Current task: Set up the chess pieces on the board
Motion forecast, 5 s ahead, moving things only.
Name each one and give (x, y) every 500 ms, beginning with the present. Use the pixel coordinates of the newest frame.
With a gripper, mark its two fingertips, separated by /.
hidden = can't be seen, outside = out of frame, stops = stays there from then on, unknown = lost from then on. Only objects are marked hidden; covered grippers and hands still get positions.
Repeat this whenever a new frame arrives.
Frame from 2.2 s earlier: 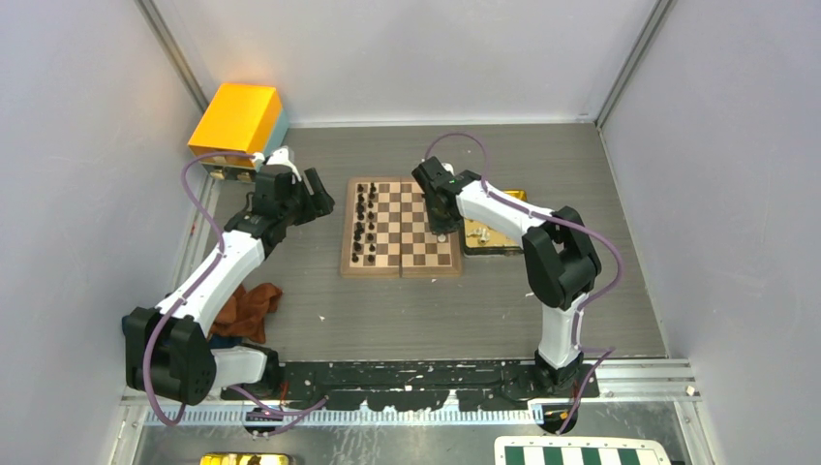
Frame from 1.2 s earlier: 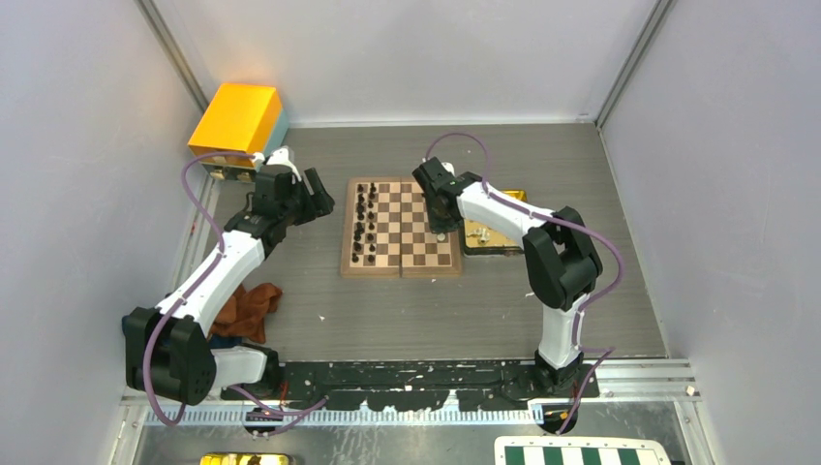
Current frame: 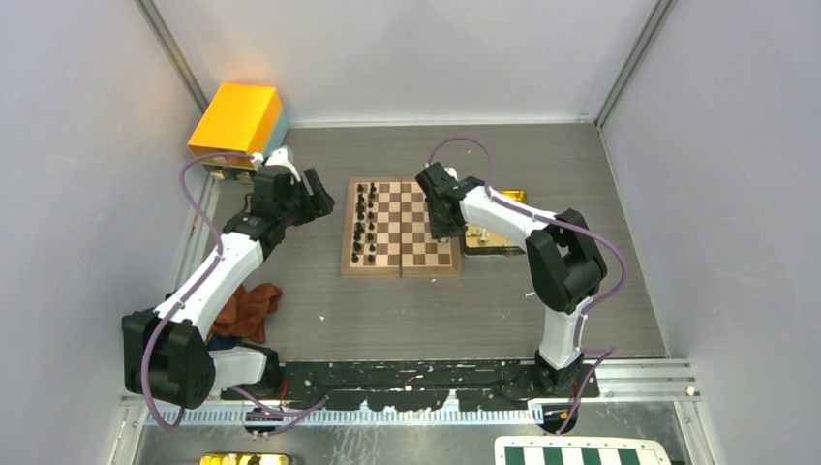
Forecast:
right gripper: (437, 238)/(448, 236) (442, 235)/(452, 234) (447, 232)/(457, 231) (452, 229)/(462, 228) (456, 226)/(466, 226) (461, 223)/(471, 223) (466, 220)/(476, 220) (470, 216)/(481, 218) stops

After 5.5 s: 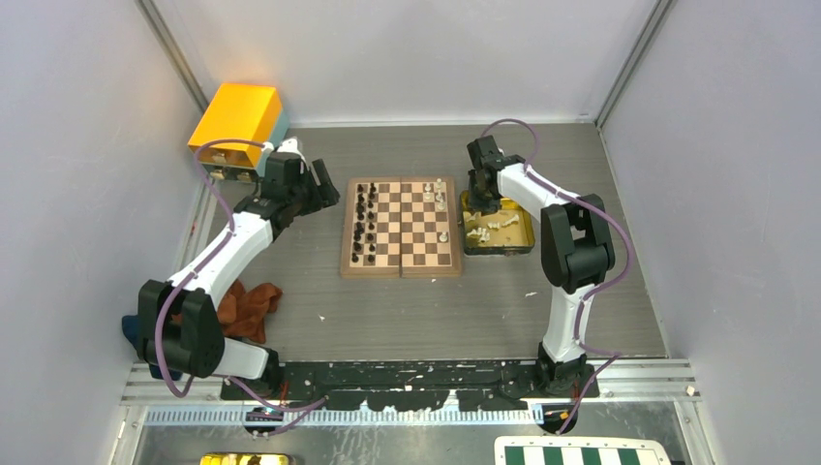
white chess piece: (475, 216) (474, 216) (473, 217) hidden hidden hidden (454, 192) (433, 189) (426, 191) stops
left gripper: (339, 195)/(332, 206) (339, 195)/(332, 206) (339, 195)/(332, 206) (339, 195)/(332, 206) (339, 195)/(332, 206) (350, 194)/(343, 204) (394, 192)/(383, 200) (421, 201)/(413, 208) (431, 200)/(422, 205) stops
right gripper: (476, 212)/(486, 213) (475, 213)/(486, 215) (476, 217)/(485, 219) (478, 220)/(485, 221) (478, 220)/(485, 221) (475, 206)/(481, 207) (453, 187)/(459, 189) (432, 183)/(437, 187) (423, 188)/(428, 191) stops

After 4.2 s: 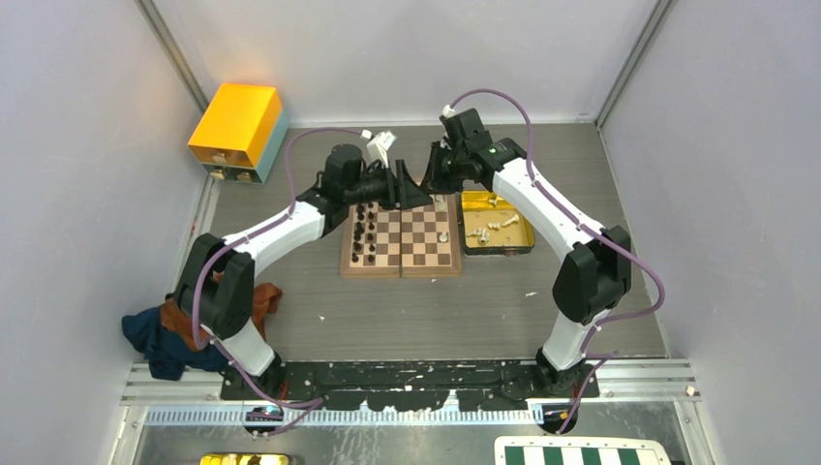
right gripper: (421, 189)/(426, 193) (422, 191)/(427, 195) (423, 192)/(428, 196) (423, 194)/(428, 198) (423, 194)/(428, 198) (422, 194)/(428, 199) (421, 194)/(429, 199) (420, 193)/(430, 198) (439, 190)/(450, 194) (461, 189)/(472, 192) (472, 190)/(484, 194)

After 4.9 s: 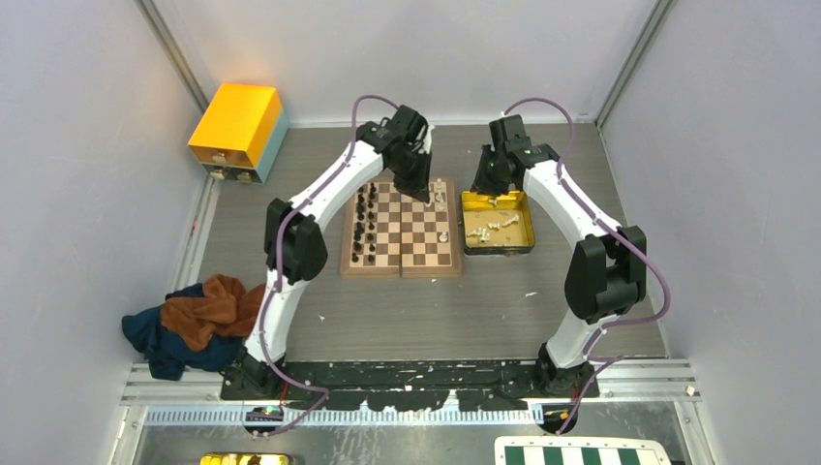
left gripper: (430, 200)/(425, 202) (422, 211)/(417, 212) (422, 210)/(416, 211) (423, 209)/(414, 211) (423, 206)/(412, 207) (422, 201)/(410, 202) (415, 197)/(402, 196) (412, 204)/(399, 202) (411, 207)/(398, 206) (413, 210)/(400, 209) (410, 217)/(398, 217)
right gripper: (472, 190)/(484, 194) (473, 188)/(485, 193) (473, 189)/(485, 194) (472, 190)/(484, 195) (473, 192)/(485, 196) (474, 193)/(486, 198) (480, 198)/(491, 201) (485, 205)/(496, 206) stops

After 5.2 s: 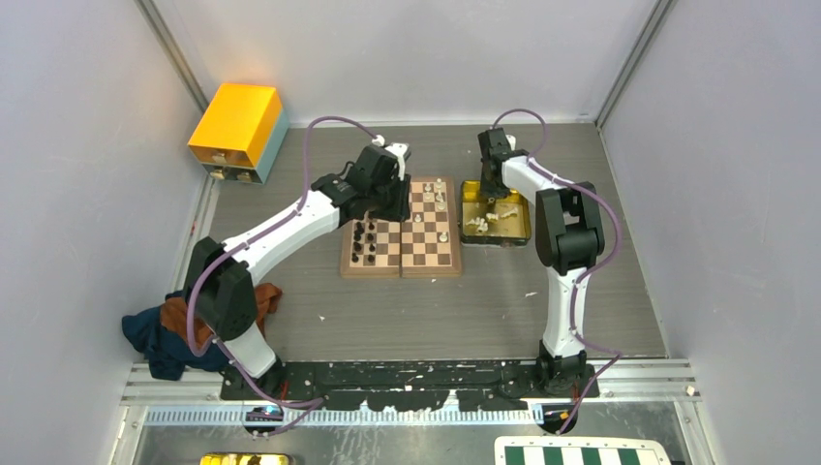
left gripper: (409, 220)/(398, 221) (414, 208)/(402, 210) (428, 204)/(417, 207) (430, 202)/(418, 206) (418, 195)/(403, 202) (406, 189)/(389, 198) (393, 203)/(379, 211) (388, 208)/(373, 215) (383, 210)/(368, 218) (378, 213)/(363, 222) (376, 215)/(362, 224)
right gripper: (489, 200)/(495, 202) (489, 194)/(495, 195) (480, 180)/(486, 184) (462, 187)/(468, 191) (442, 212)/(448, 215) (423, 237)/(428, 239) (418, 236)/(423, 238) (412, 230)/(417, 231) (404, 225)/(409, 227) (404, 231)/(409, 232) (404, 233)/(409, 235)

